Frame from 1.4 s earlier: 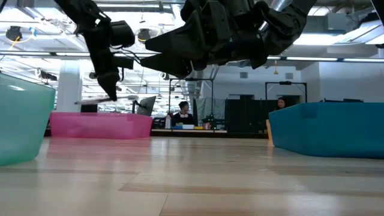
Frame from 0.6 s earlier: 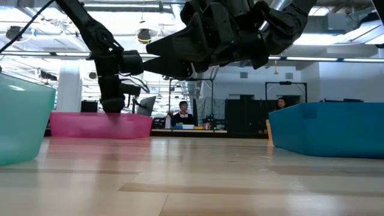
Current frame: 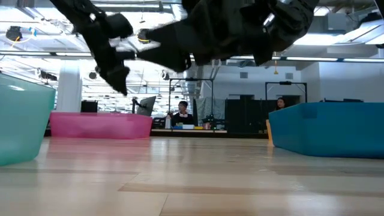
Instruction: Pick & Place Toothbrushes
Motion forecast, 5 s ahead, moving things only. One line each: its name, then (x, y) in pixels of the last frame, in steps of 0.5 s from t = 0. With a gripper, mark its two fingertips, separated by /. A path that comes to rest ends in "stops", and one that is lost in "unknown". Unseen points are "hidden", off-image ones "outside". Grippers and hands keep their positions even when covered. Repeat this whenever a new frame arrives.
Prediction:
robot's left gripper: (120, 93)/(126, 97) (136, 53)/(135, 43) outside outside outside stops
robot's right gripper: (146, 39)/(138, 57) (142, 22)/(136, 51) outside outside outside outside outside outside outside outside outside/(376, 33)

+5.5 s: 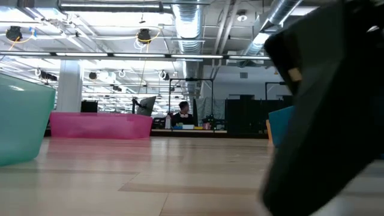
wrapped green and white toothbrush: hidden hidden hidden hidden (324, 210) (323, 209) (319, 208) (273, 208) (188, 200) (158, 179) (149, 169)
robot's left gripper: outside outside outside outside outside outside outside outside outside outside (125, 43)/(88, 3)
robot's right gripper: outside outside outside outside outside outside outside outside outside/(308, 208) (282, 190)/(269, 178) (260, 174)/(253, 166)

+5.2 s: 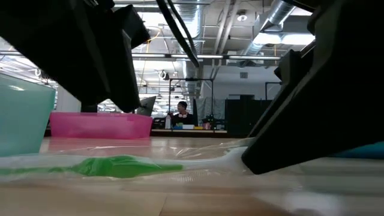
wrapped green and white toothbrush: (147, 166) (143, 161) (140, 158) (136, 157) (148, 126) (174, 77) (182, 68) (194, 57) (218, 37) (243, 17) (313, 60)
robot's left gripper: (132, 100)/(102, 90) (142, 104)/(112, 92) (117, 163)/(83, 163) (102, 172)/(98, 172) (116, 139)/(113, 139) (182, 75)/(181, 73) (188, 73)/(188, 70) (191, 72)/(190, 65) outside outside outside
robot's right gripper: (250, 169)/(246, 162) (243, 161)/(240, 155) (239, 155)/(237, 151) (234, 133)/(234, 129) outside/(222, 26) (234, 6)/(213, 53) (264, 58)/(237, 78) (263, 76)/(262, 77) outside (278, 19)/(277, 20) (380, 20)/(379, 21)

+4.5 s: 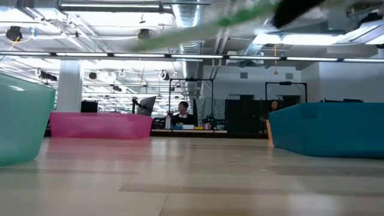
wrapped green and white toothbrush: (243, 17) (313, 60) (369, 94) hidden hidden hidden hidden hidden hidden hidden hidden
robot's right gripper: (278, 19)/(277, 20) (380, 20)/(379, 21) outside (382, 105)/(383, 108) (372, 98)/(371, 102) (321, 31)/(318, 41) (259, 88)/(260, 88) (283, 125)/(283, 125) (263, 92)/(263, 92) (209, 33)/(209, 33) (187, 71)/(187, 71)

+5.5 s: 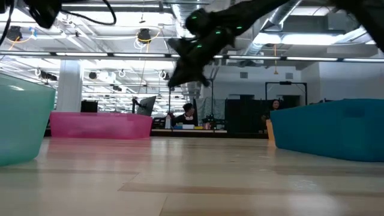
robot's left gripper: outside outside outside (125, 10)/(125, 9) (141, 60)/(141, 60) (163, 91)/(163, 91) (155, 110)/(155, 110) (149, 115)/(149, 115) (150, 108)/(150, 108) (163, 32)/(163, 32) outside
robot's right gripper: (171, 87)/(171, 87) (144, 108)/(144, 108) (148, 109)/(148, 109) (154, 67)/(154, 67) (181, 36)/(181, 36) (204, 35)/(204, 35) (207, 44)/(207, 44) (207, 46)/(207, 46) (207, 45)/(207, 45) (234, 47)/(234, 47) (270, 43)/(270, 43)

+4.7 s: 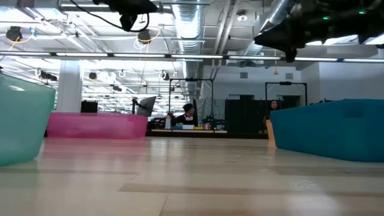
robot's left gripper: (157, 11)/(157, 11) outside outside outside outside outside outside (94, 5)/(94, 5) outside (79, 25)/(79, 25) (76, 31)/(76, 31)
robot's right gripper: (251, 41)/(251, 41) (277, 51)/(277, 51) (284, 65)/(284, 65) (298, 48)/(298, 48) (296, 56)/(296, 56) stops

